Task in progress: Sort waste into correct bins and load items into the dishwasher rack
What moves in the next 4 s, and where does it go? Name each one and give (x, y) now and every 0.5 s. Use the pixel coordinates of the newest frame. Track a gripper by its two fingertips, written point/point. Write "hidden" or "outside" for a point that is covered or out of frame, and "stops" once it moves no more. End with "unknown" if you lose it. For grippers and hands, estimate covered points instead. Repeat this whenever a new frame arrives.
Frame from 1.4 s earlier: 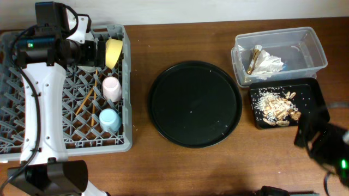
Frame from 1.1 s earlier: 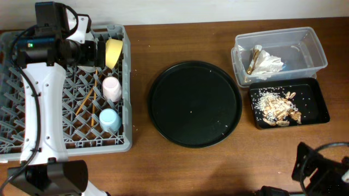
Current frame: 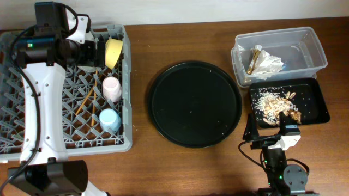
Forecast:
robot's left gripper: (73, 53)/(104, 55) (73, 53)/(104, 55) (73, 53)/(104, 55) (66, 37)/(99, 39) (76, 79)/(110, 83) (91, 117)/(121, 120) (91, 123)/(121, 126) stops
robot's right gripper: (251, 114)/(280, 112) (245, 118)/(273, 117) stops

